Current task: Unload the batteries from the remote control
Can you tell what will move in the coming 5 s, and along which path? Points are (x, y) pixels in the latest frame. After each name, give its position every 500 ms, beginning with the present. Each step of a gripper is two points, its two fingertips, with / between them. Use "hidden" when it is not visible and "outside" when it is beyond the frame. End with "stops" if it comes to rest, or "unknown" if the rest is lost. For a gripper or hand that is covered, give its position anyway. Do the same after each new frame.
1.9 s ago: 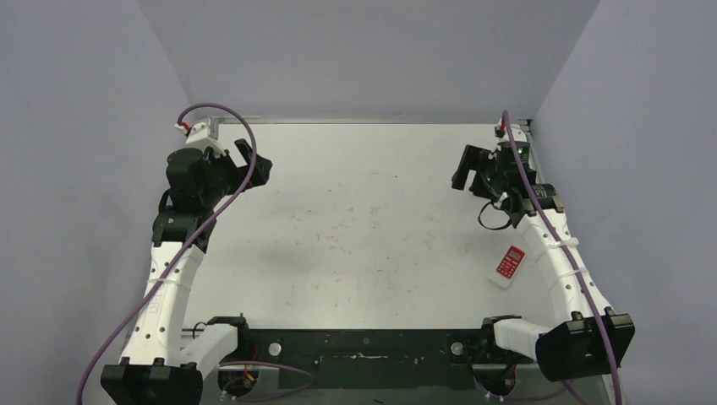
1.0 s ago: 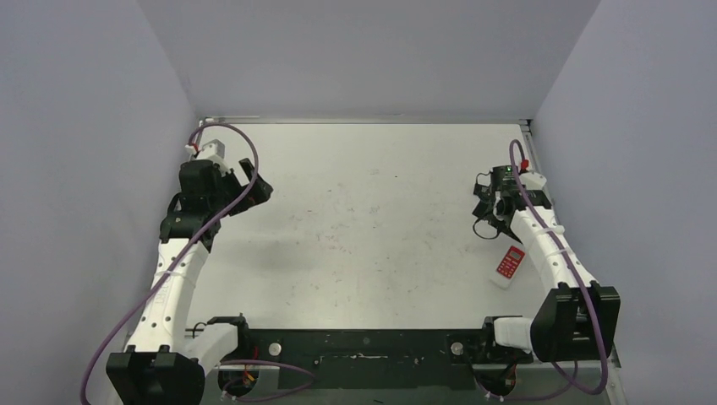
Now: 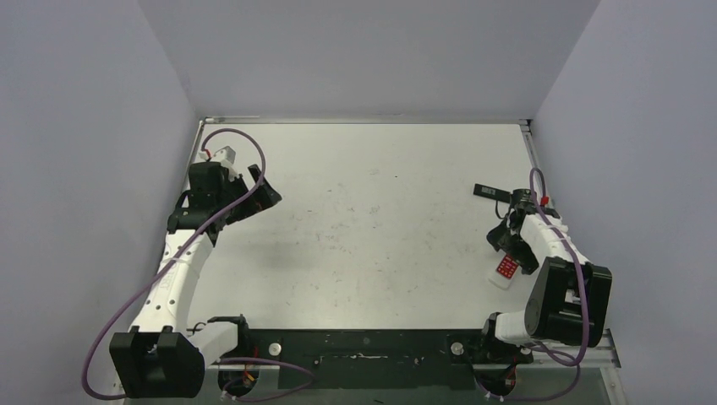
red and white remote control: (507, 266) (497, 259) (475, 245) hidden hidden hidden (397, 254) (394, 255) hidden (383, 246) (373, 246)
robot's left gripper: (252, 208)/(279, 197) (252, 208)/(279, 196) (258, 208)/(285, 196) (257, 208)/(285, 196) (255, 209)/(283, 197) (255, 209)/(283, 197) (251, 210)/(279, 197) (249, 219)/(276, 205) (239, 217)/(267, 201) (263, 215)/(286, 201) (312, 222)/(329, 212)
robot's right gripper: (498, 250)/(521, 271) (489, 255)/(510, 276) (456, 249)/(472, 259) (393, 263)/(411, 260) (385, 266)/(407, 260) (387, 251)/(416, 248) (387, 262)/(418, 262) (386, 266)/(409, 265) (385, 268)/(405, 266) (386, 267)/(403, 265) (364, 264)/(379, 259)

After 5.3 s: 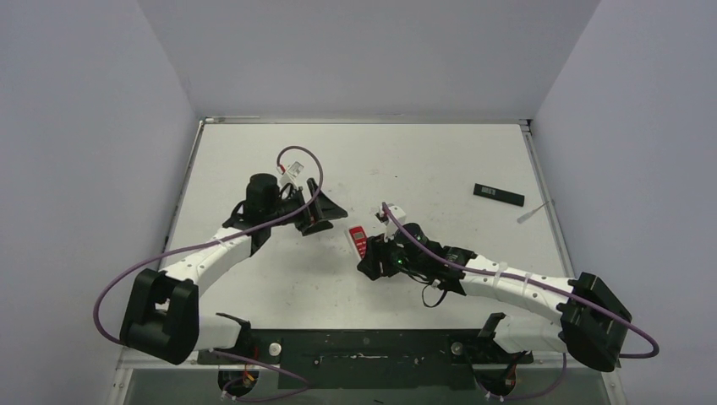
red and white remote control: (361, 246) (358, 245) (357, 244) (357, 242) (356, 232) (358, 230) (360, 228) (358, 221) (357, 218) (362, 226) (358, 228)
robot's left gripper: (334, 224)/(347, 213) (345, 233)/(356, 224) (356, 230)/(358, 227) (355, 231)/(357, 230) (356, 226)/(358, 225) (353, 218)/(354, 218) (354, 210)/(355, 210) (354, 208)/(354, 209) (321, 198)/(333, 191) (316, 212)/(331, 195) (330, 220)/(345, 201)
robot's right gripper: (359, 266)/(373, 259) (357, 264)/(370, 256) (357, 263)/(370, 255) (357, 264)/(370, 256) (358, 245)/(379, 237) (376, 245)/(380, 242) (368, 256)/(368, 254) (367, 253)/(367, 252) (364, 240)/(367, 238) (375, 249)/(379, 246) (371, 252)/(375, 249)

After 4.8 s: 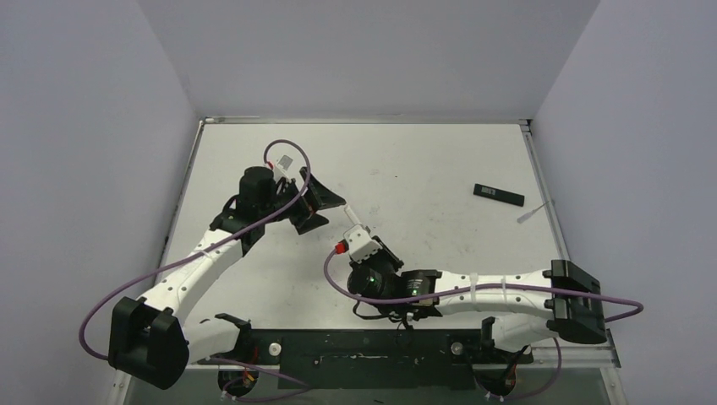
robot's left gripper: (329, 218)/(344, 201) (338, 225)/(350, 211) (345, 223)/(353, 216) (349, 225)/(352, 222) (351, 221)/(353, 219) (355, 215)/(356, 214) (351, 216)/(353, 215) (351, 214)/(353, 213) (353, 213)/(354, 212) (347, 216)/(358, 208) (297, 194)/(314, 184)
robot's right gripper: (373, 248)/(377, 245) (370, 251)/(373, 248) (372, 251)/(375, 248) (375, 250)/(378, 247) (371, 252)/(375, 248) (355, 266)/(376, 247) (368, 235)/(397, 216) (356, 241)/(378, 228) (355, 245)/(372, 234) (357, 242)/(369, 233) (365, 241)/(377, 229)

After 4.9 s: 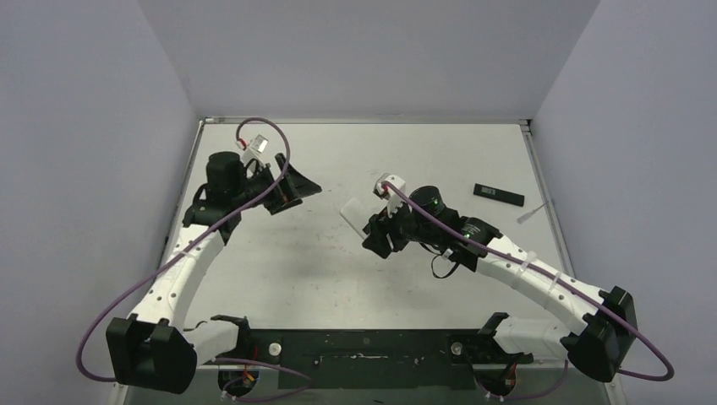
robot's left gripper: (303, 199)/(320, 188) (285, 189)/(292, 177) (325, 211)/(339, 211) (344, 226)/(350, 226) (350, 227)/(352, 227) (351, 223)/(353, 223) (351, 216)/(353, 216) (351, 210)/(353, 209) stops
robot's right gripper: (364, 242)/(375, 230) (374, 240)/(385, 225) (363, 251)/(372, 234) (358, 253)/(367, 236) (360, 253)/(369, 237) (361, 239)/(385, 218) (380, 220)/(397, 222) (379, 220)/(385, 224) (381, 220)/(383, 222) stops

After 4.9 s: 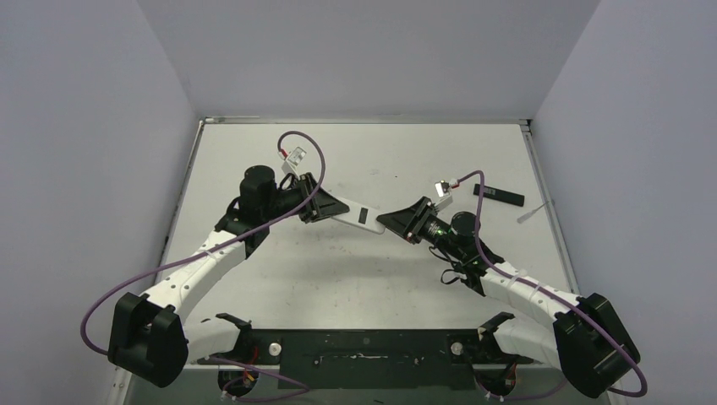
red and white remote control: (358, 216) (358, 216) (357, 216) (356, 215) (355, 215) (355, 214) (355, 214) (353, 213) (350, 213) (344, 213) (340, 213)
white battery cover: (379, 223) (379, 223) (378, 223) (376, 221) (375, 220) (375, 219) (376, 219) (377, 219) (378, 219) (380, 236) (380, 280)
robot's left gripper: (347, 208)/(348, 207) (346, 208)/(348, 207) (345, 209)/(347, 208) (344, 207)/(345, 206) (343, 207)/(345, 206) (343, 207)/(344, 206) (343, 206)/(344, 205) (341, 205)/(342, 204) (339, 207)/(340, 206) (333, 208)/(334, 207) (329, 209)/(330, 208)
robot's right gripper: (378, 219)/(380, 221) (378, 218)/(380, 221) (377, 221)/(379, 223) (377, 220)/(378, 222) (374, 219)/(377, 222) (376, 217)/(377, 219) (377, 218)/(379, 220) (378, 219)/(380, 221) (381, 218)/(381, 219) (382, 232)/(383, 232) (376, 289)/(377, 290)

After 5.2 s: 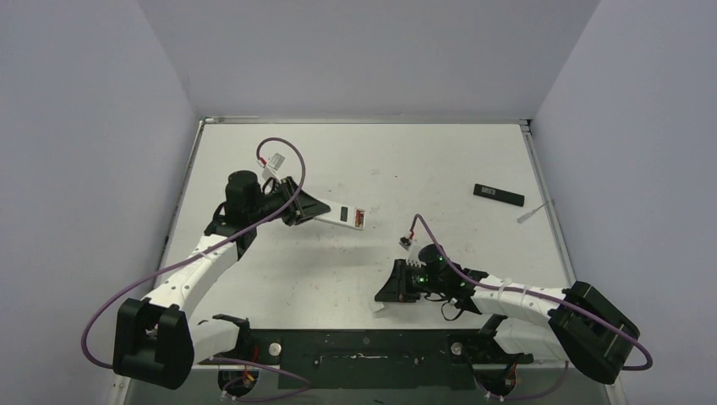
red and white remote control: (338, 214) (338, 214) (339, 216) (344, 226) (352, 239) (356, 246) (362, 251) (366, 255) hidden hidden hidden
robot's left gripper: (328, 209)/(329, 207) (327, 209)/(329, 208) (327, 210)/(329, 209) (335, 223)/(336, 222) (345, 233)/(347, 232) (347, 233)/(348, 232) (327, 229)/(345, 221) (276, 222)/(298, 206) (275, 225)/(296, 207) stops
robot's right gripper: (376, 299)/(377, 299) (383, 303)/(385, 303) (385, 302)/(396, 303) (377, 259)/(396, 248) (362, 261)/(375, 242) (360, 263)/(370, 249) (360, 264)/(371, 251) (361, 284)/(378, 280) (352, 283)/(368, 281) stops

